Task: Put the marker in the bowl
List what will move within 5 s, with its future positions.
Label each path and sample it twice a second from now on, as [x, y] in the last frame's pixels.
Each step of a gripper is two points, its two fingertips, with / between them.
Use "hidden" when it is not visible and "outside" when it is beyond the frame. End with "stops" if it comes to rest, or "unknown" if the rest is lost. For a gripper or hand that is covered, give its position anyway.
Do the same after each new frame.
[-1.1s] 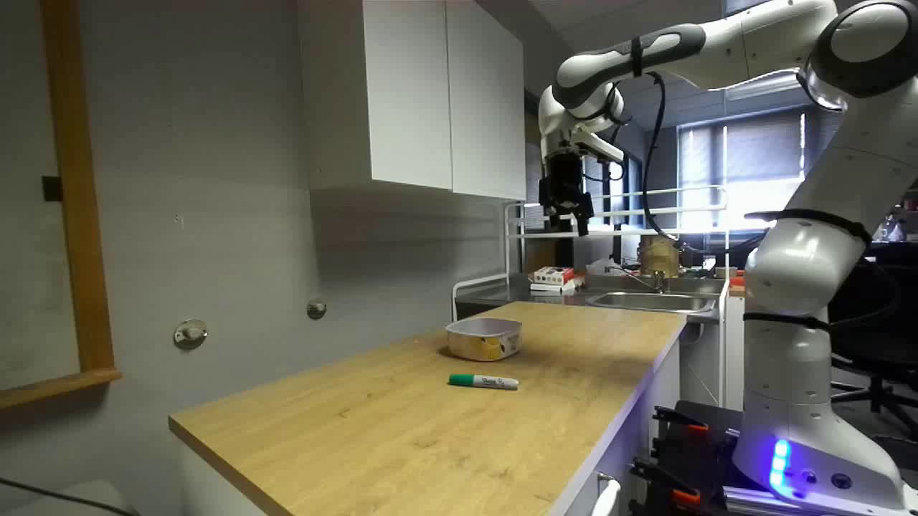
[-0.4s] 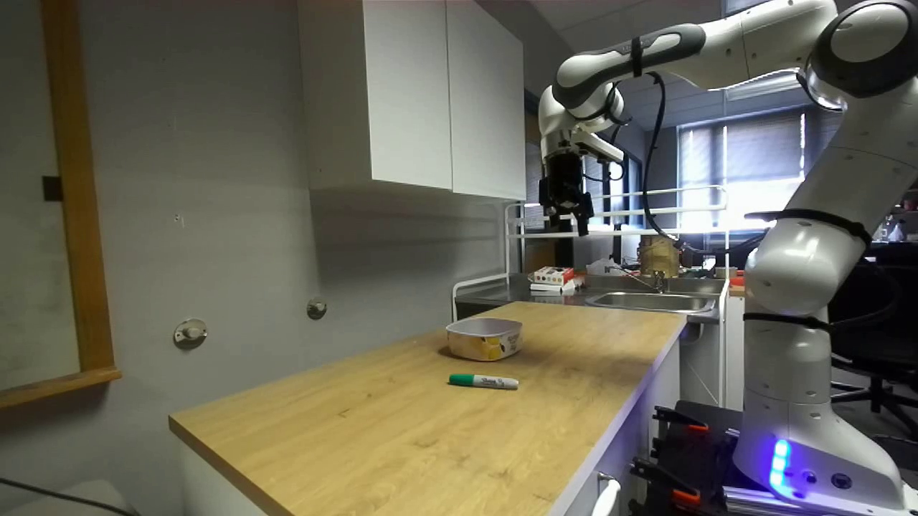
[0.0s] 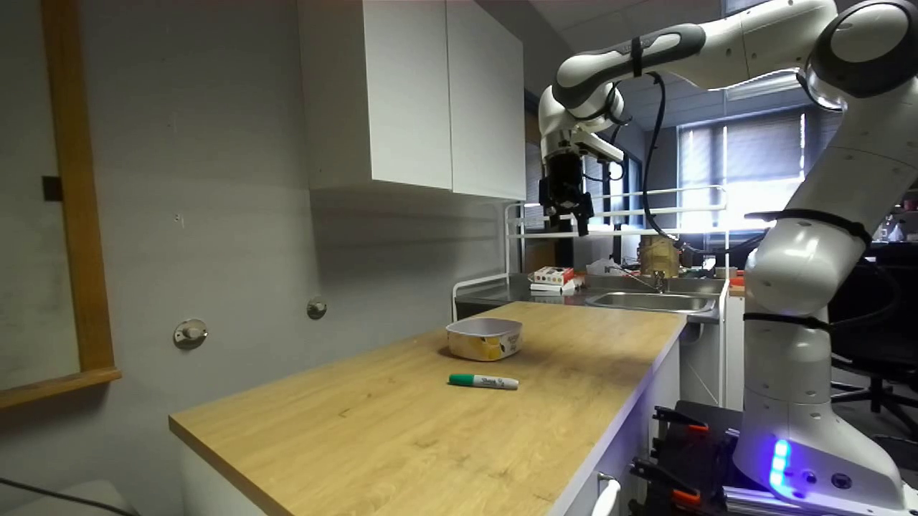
gripper: [583, 235]/[556, 227] [577, 244]/[551, 238] [567, 287]/[542, 293] [561, 323]/[539, 337] [543, 337]/[520, 351] [535, 347]/[511, 362] [534, 340]/[510, 353] [533, 352]/[511, 369] [524, 365]/[505, 384] [517, 374]/[501, 395] [513, 371]/[498, 390]

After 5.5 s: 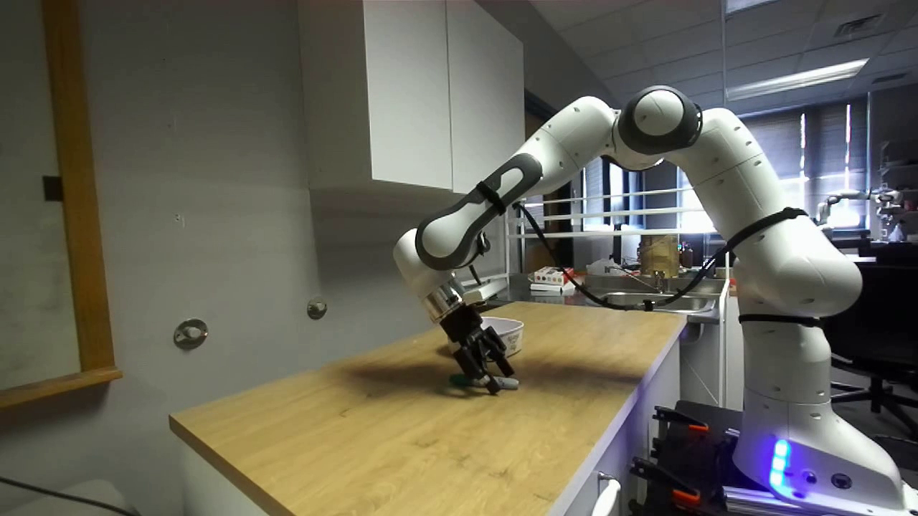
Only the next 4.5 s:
green-capped marker: [483, 381] [484, 381] [483, 377] [477, 362] [467, 317] [473, 289] [481, 287] [483, 300] [479, 319] hidden
gripper: [509, 373]/[496, 389] [505, 379]/[500, 385] [503, 379]/[501, 383] [495, 365]/[492, 368] [483, 320]/[481, 323] [487, 290]/[484, 293] [499, 288]/[497, 291] [497, 304]/[495, 306] [493, 324]/[491, 327] [496, 318]/[489, 327]

